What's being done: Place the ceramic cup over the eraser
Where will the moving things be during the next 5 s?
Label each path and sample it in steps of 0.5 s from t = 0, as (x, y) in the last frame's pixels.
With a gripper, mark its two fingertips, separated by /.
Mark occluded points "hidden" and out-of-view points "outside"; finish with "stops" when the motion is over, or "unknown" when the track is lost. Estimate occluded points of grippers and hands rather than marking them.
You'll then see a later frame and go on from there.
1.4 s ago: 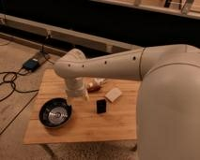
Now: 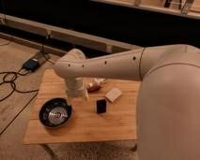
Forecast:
robot's right gripper: (69, 105)/(89, 103) (69, 105)/(89, 103) (69, 105)/(89, 103) (69, 105)/(89, 103) (70, 97)/(88, 94) (72, 89)/(88, 85) (68, 85)/(83, 79) (66, 81)/(81, 75) (65, 81)/(79, 75) (65, 80)/(79, 74) (63, 79)/(77, 74)

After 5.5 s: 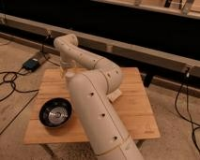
white ceramic cup: (72, 82) (72, 82) (73, 81) (75, 80) (79, 79) (83, 80) (87, 82) (92, 87) (95, 94) (97, 99) (99, 98)
robot's right gripper: (63, 79)/(75, 74) (68, 78)/(71, 77) (71, 76)/(72, 76) (72, 73)/(73, 73) (77, 74)/(78, 73) (82, 74)/(83, 73) (86, 76)/(87, 76) (92, 81)/(93, 81) (95, 88)/(96, 88) (97, 91)/(98, 91) (100, 90)/(101, 90)

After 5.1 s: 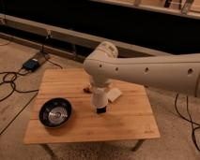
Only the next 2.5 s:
white ceramic cup: (100, 98) (100, 100) (100, 102) (100, 105) (100, 106) (101, 107)
robot's right gripper: (100, 90)/(101, 90) (101, 92)/(103, 92) (101, 95)/(102, 95) (99, 98)/(103, 98) (94, 100)/(110, 99) (91, 100)/(111, 99)

